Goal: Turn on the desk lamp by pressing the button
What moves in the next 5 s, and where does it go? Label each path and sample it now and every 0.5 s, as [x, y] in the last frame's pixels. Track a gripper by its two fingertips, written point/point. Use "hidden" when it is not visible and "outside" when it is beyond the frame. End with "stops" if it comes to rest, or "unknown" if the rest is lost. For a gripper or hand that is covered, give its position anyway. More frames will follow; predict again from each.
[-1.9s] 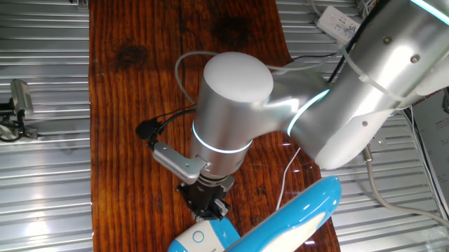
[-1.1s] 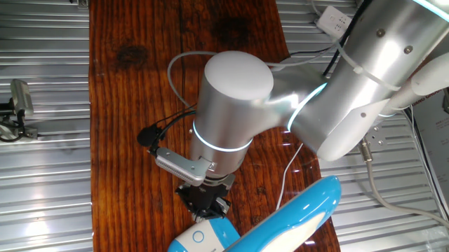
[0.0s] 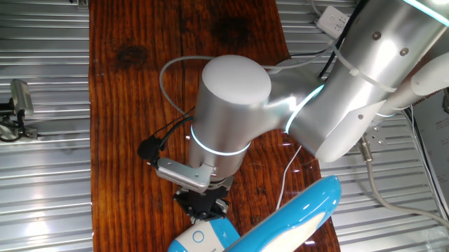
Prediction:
gripper: [196, 220]/[196, 220] [196, 222]/[196, 222] [195, 227]/[195, 227] [195, 231]/[195, 231] [195, 231]/[195, 231] [193, 231]/[193, 231] [190, 233]/[190, 233] [190, 235]/[190, 235] [192, 235]/[192, 235] [194, 233]/[194, 233] [197, 233]/[197, 233]

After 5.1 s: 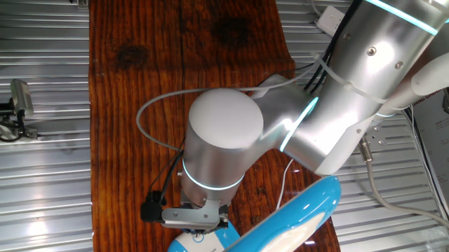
blue and white desk lamp: [267, 228] [266, 228] [265, 228] [267, 228] [265, 228] [264, 227] [263, 228] [257, 228] [234, 218] [235, 222] [237, 225]
gripper: [197, 233]/[197, 233] [199, 233]/[199, 233] [200, 234]/[200, 234] [200, 235]/[200, 235] [200, 235]/[200, 235] [201, 236]/[201, 236] [199, 236]/[199, 236] [200, 229]/[200, 229] [196, 217]/[196, 217] stops

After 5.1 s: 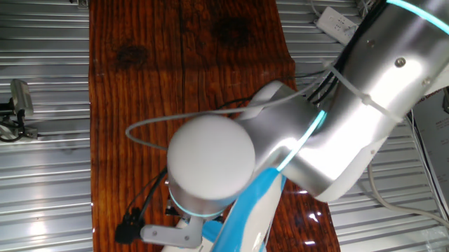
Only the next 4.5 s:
blue and white desk lamp: [237, 226] [240, 226] [242, 227] [240, 226] [236, 223] [233, 218] stops

